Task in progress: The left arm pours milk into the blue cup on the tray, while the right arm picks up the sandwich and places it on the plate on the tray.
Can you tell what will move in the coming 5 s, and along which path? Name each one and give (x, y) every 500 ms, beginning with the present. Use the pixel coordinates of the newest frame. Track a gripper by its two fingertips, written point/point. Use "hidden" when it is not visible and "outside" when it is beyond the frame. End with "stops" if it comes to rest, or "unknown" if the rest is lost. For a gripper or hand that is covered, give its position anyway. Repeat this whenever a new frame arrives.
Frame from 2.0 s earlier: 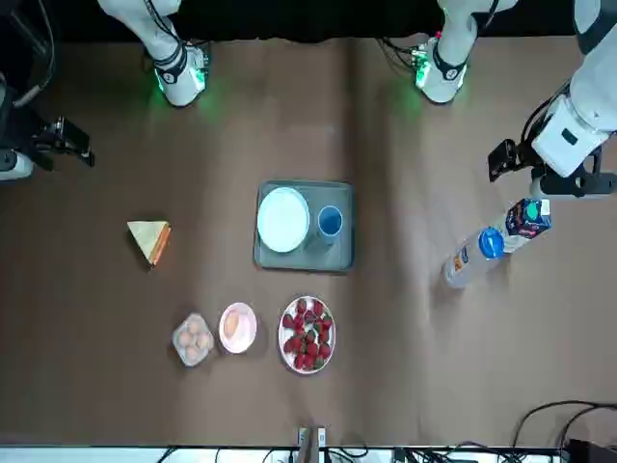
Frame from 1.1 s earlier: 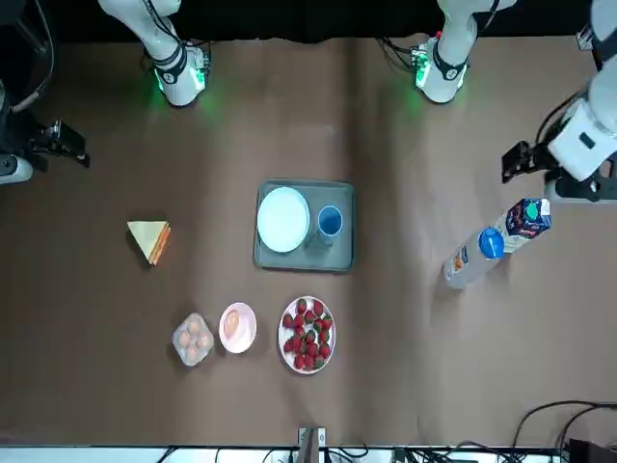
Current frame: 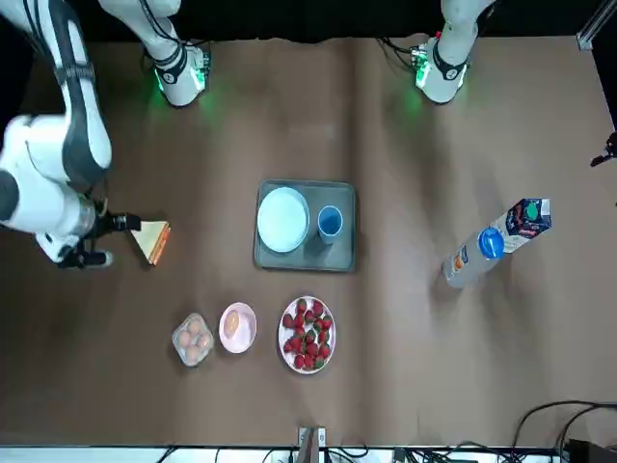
triangular sandwich: (150, 239) (152, 236) (154, 233) (155, 231) (157, 229) (191, 220) (246, 214) (276, 219) (282, 220) stops
left gripper: (139, 229)/(139, 221) (147, 233)/(144, 224) (155, 238)/(150, 227) (160, 242)/(154, 230) (158, 242)/(154, 232) (198, 234)/(192, 225) (258, 226)/(251, 217) (288, 228)/(281, 220) (288, 232)/(282, 222) (269, 240)/(266, 230) (250, 248)/(249, 237)
right gripper: (591, 165)/(615, 205) (582, 183)/(603, 223) (573, 201)/(589, 241) (566, 218)/(578, 257) (557, 220)/(566, 260) (542, 211)/(544, 254) (534, 206)/(535, 249) (529, 207)/(533, 248) (524, 209)/(527, 249) (518, 212)/(520, 250) (511, 215)/(513, 252)

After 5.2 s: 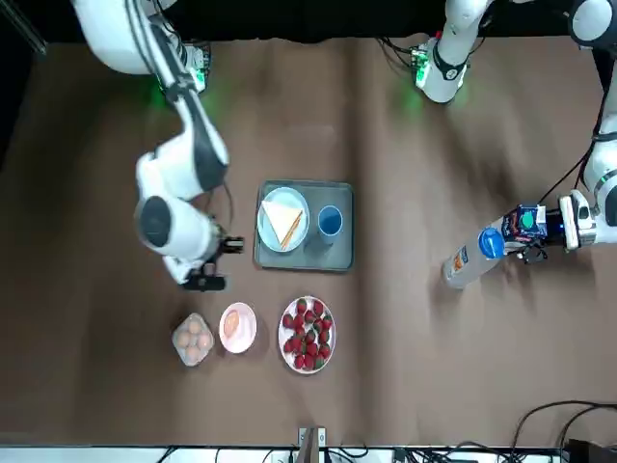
milk carton with green cap: (518, 230) (511, 229) (524, 225) (555, 203) (533, 169) (455, 180) (405, 197) (386, 205) (377, 209) (368, 212) (368, 215)
left gripper: (243, 251)/(243, 240) (162, 230)/(161, 218) (109, 189)/(107, 180) (91, 174)/(90, 166) (86, 178)/(85, 169) (82, 180)/(81, 171) stops
right gripper: (509, 216)/(510, 253) (503, 217)/(505, 251) (516, 213)/(518, 247) (549, 189)/(550, 227) (534, 146)/(535, 192) (452, 159)/(457, 198) (397, 178)/(404, 212) (376, 187)/(383, 220) (367, 192)/(374, 224) (358, 197)/(364, 229) (357, 200)/(363, 232)

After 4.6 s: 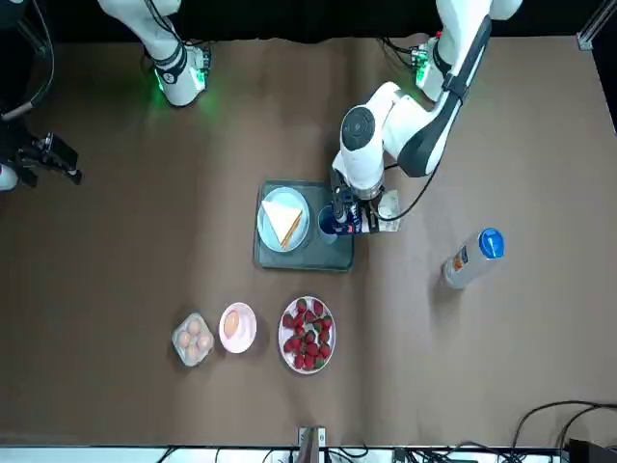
milk carton with green cap: (366, 213) (368, 216) (392, 221) (458, 193) (536, 164) (557, 184) (533, 206) (515, 216) (510, 223) (517, 226) (519, 227)
right gripper: (356, 198)/(362, 230) (358, 200)/(363, 233) (381, 204)/(390, 237) (454, 172)/(464, 209) (536, 141)/(540, 186) (555, 168)/(554, 207) (529, 195)/(528, 229) (510, 206)/(511, 239) (507, 211)/(507, 246) (514, 211)/(515, 250) (556, 211)/(565, 248)

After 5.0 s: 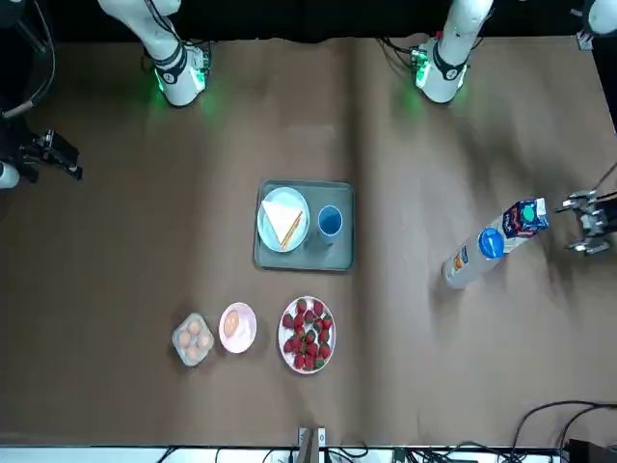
right gripper: (556, 211)/(565, 248) (600, 191)/(613, 237) (536, 201)/(549, 251) (477, 211)/(502, 259) (476, 206)/(490, 234) (475, 200)/(480, 211) (485, 193)/(489, 203) (494, 185)/(498, 195) (501, 177)/(504, 187) (502, 169)/(505, 178) (503, 160)/(506, 169)

